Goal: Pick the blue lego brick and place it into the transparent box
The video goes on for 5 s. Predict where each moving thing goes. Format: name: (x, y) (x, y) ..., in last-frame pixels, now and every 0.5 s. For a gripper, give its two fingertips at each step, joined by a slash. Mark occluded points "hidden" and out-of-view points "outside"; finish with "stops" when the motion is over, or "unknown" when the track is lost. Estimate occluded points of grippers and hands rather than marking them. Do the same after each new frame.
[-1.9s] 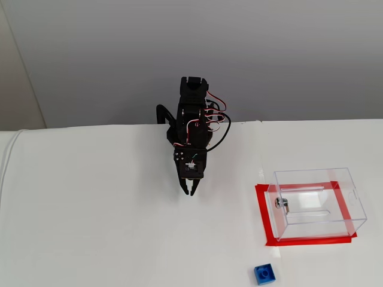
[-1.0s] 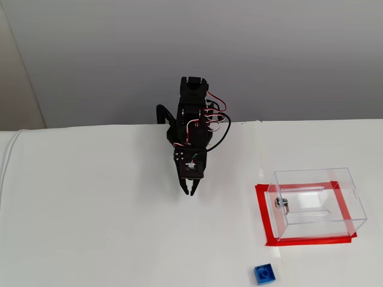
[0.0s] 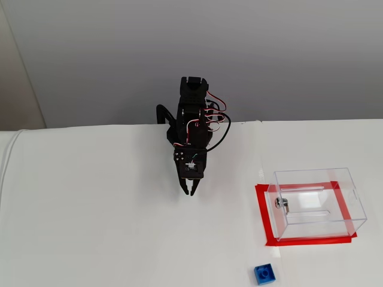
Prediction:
black robot gripper: (187, 194)/(191, 195) (187, 194)/(191, 195) (187, 194)/(191, 195) (187, 194)/(191, 195) (187, 194)/(191, 195) (187, 194)/(191, 195) (213, 192)/(217, 192) (202, 194)/(206, 194) (198, 190)/(202, 191) (200, 208)/(205, 208) (203, 225)/(208, 225)

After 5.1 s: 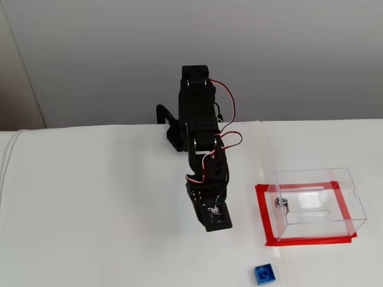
black robot gripper: (207, 227)/(212, 227) (235, 223)/(240, 222) (216, 230)/(242, 222) (226, 247)/(255, 239) (237, 264)/(265, 255) (247, 276)/(273, 267) (248, 281)/(274, 272) (248, 283)/(274, 274) (250, 284)/(275, 276) (256, 283)/(276, 276) (260, 283)/(277, 276)

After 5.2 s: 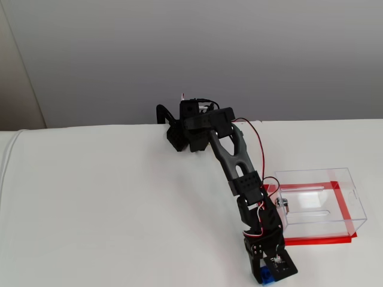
blue lego brick: (269, 274) (290, 268) (296, 243) (303, 224) (312, 215) (320, 205) (327, 208) (329, 224) stops
black robot gripper: (260, 283)/(278, 276) (281, 277)/(299, 268) (288, 253)/(307, 242) (297, 232)/(316, 220) (310, 218)/(327, 204) (323, 204)/(338, 188) (330, 197)/(345, 178) (332, 195)/(345, 178) (338, 183)/(342, 180) (325, 185)/(329, 184) (260, 189)/(265, 188)

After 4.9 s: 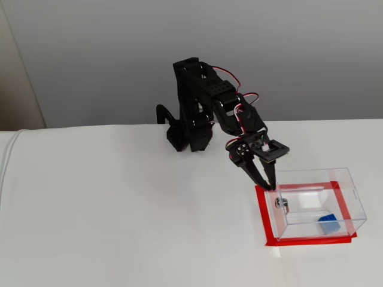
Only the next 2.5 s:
black robot gripper: (269, 190)/(274, 190) (226, 187)/(231, 187) (199, 194)/(203, 195) (194, 195)/(199, 197) stops

